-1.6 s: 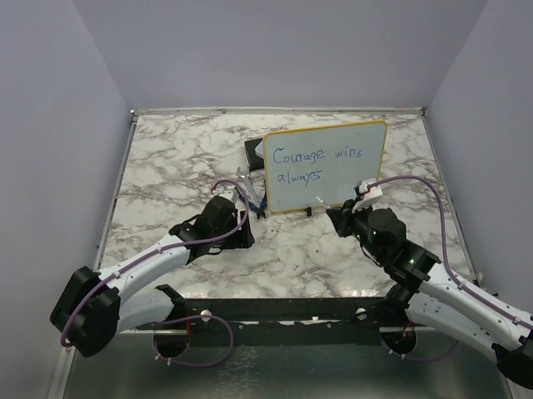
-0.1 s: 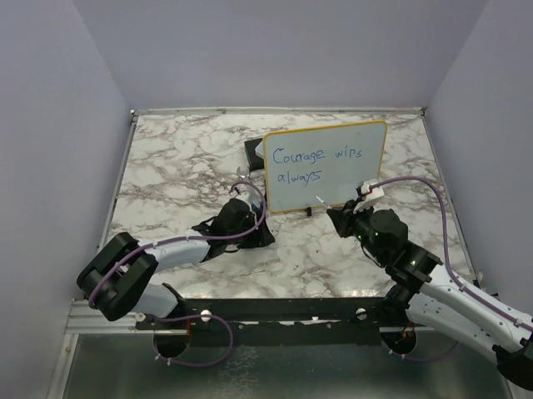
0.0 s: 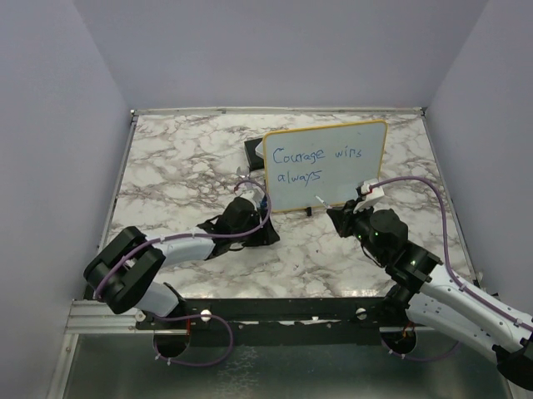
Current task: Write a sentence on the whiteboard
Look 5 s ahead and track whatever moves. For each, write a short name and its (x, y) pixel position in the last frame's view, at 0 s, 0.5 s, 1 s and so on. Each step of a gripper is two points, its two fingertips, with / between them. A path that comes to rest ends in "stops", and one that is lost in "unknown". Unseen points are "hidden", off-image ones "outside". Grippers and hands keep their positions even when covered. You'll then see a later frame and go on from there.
white marker pen: (331, 208) (331, 208) (331, 208) (332, 207) (332, 207) (333, 208) (324, 218) (318, 236) (315, 251) (314, 259) (314, 260)
robot's left gripper: (265, 238)/(279, 238) (271, 234)/(285, 234) (268, 217)/(281, 227) (262, 231)/(270, 240) (261, 237)/(266, 242) (265, 241)/(266, 242) (265, 229)/(266, 230) (279, 245)/(279, 247) (280, 254)/(280, 256) (283, 263)/(284, 265) (284, 265)/(285, 267)
robot's right gripper: (330, 208)/(332, 208) (330, 208)/(332, 208) (330, 209)/(332, 208) (332, 208)/(333, 208) (332, 208)/(334, 208) (333, 209)/(334, 208) (325, 218)/(326, 217) (314, 235)/(315, 234) (319, 256)/(320, 255) stops

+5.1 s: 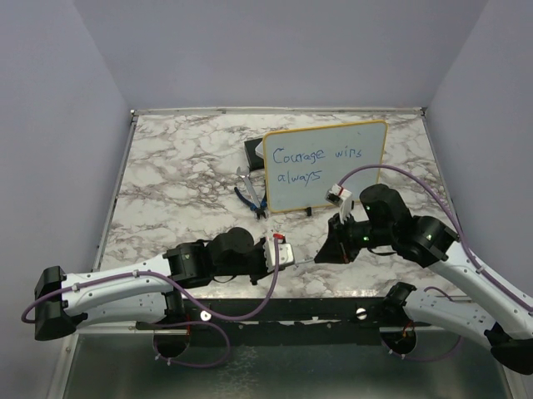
white marker pen: (314, 260) (314, 260) (312, 261) (309, 263) (303, 267) (299, 269) (299, 269) (302, 265) (307, 255) (307, 247) (292, 249)
blue marker cap: hidden hidden hidden (283, 271) (281, 275) (281, 278) hidden hidden hidden (287, 244) (272, 247)
robot's left gripper: (284, 265)/(285, 268) (285, 267)/(285, 269) (286, 267)/(286, 270) (285, 270)/(286, 272) (281, 272)/(282, 274) (275, 281)/(276, 283) (281, 283)/(282, 285) (283, 277)/(284, 280) (282, 249)/(292, 268) (234, 201)/(260, 213) (215, 189)/(243, 195)
robot's right gripper: (316, 259)/(317, 258) (316, 258)/(317, 258) (312, 261)/(313, 260) (305, 264)/(306, 263) (298, 267)/(298, 266) (289, 276)/(290, 276) (293, 279)/(293, 278) (296, 274)/(296, 273) (306, 257)/(307, 256) (301, 247)/(302, 246) (289, 250)/(289, 249)

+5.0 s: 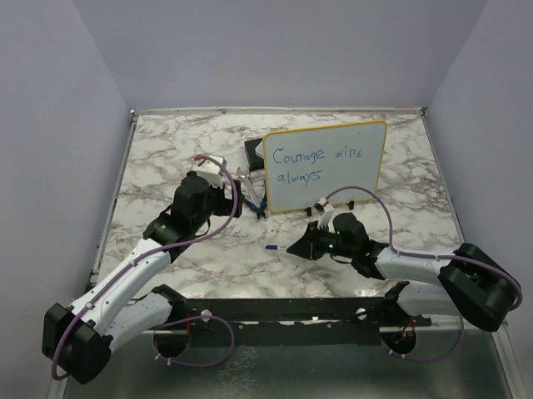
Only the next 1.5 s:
white marker pen: (291, 249) (287, 272) (286, 283) (286, 283)
blue marker cap: (272, 247) (268, 269) (266, 282) (266, 282)
robot's left gripper: (215, 189)/(242, 195) (209, 187)/(237, 192) (197, 185)/(225, 185) (170, 178)/(201, 174)
robot's right gripper: (288, 249)/(289, 249) (289, 245)/(294, 244) (295, 223)/(317, 221) (356, 187)/(383, 195)

